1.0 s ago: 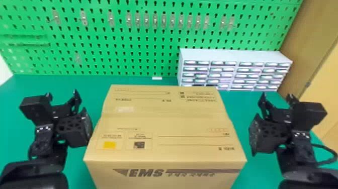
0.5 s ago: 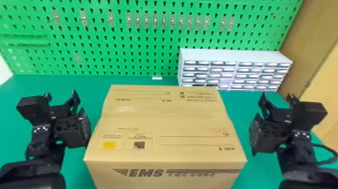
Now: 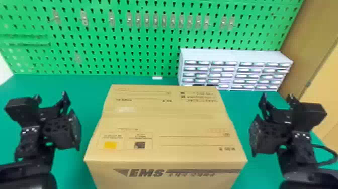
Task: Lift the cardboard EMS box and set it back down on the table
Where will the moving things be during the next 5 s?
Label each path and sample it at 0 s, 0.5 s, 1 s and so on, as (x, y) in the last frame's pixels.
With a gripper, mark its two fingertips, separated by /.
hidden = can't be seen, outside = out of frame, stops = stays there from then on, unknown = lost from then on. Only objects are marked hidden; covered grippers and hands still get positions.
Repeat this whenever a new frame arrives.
cardboard EMS box: (166, 141) (166, 140) (166, 136) (166, 133) (166, 129) (166, 128) (166, 128) (166, 128) (164, 127) (166, 122) (164, 105)
left gripper: (38, 96)/(64, 92) (39, 97)/(64, 93) (40, 97)/(66, 94) (41, 97)/(68, 94) (42, 97)/(68, 94) (43, 97)/(69, 94) (49, 98)/(75, 95) (66, 98)/(91, 95) (72, 97)/(96, 94) (72, 89)/(97, 87) (70, 68)/(95, 68)
right gripper: (264, 93)/(290, 95) (264, 94)/(290, 96) (263, 94)/(289, 96) (263, 94)/(289, 96) (263, 94)/(288, 96) (262, 93)/(288, 95) (259, 92)/(284, 93) (244, 90)/(268, 91) (236, 89)/(260, 89) (238, 83)/(261, 84) (240, 65)/(264, 65)

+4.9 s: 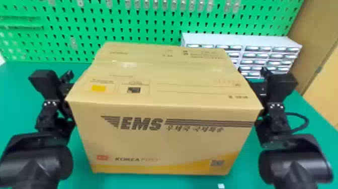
cardboard EMS box: (164, 108) (163, 97) (163, 97) (163, 97) (163, 98) (162, 98) (162, 106) (161, 122) (161, 126) stops
left gripper: (71, 71)/(96, 71) (66, 56)/(91, 57) (67, 56)/(92, 57) (67, 57)/(92, 57) (67, 58)/(92, 58) (67, 59)/(92, 59) (69, 67)/(93, 65) (71, 83)/(96, 82) (72, 92)/(96, 91) (58, 92)/(83, 91) (44, 92)/(70, 91)
right gripper: (239, 67)/(264, 68) (241, 56)/(266, 56) (241, 56)/(266, 55) (242, 55)/(267, 55) (241, 55)/(266, 54) (241, 54)/(266, 53) (239, 61)/(264, 60) (234, 79)/(258, 78) (234, 89)/(257, 90) (255, 90)/(279, 93) (276, 92)/(302, 96)

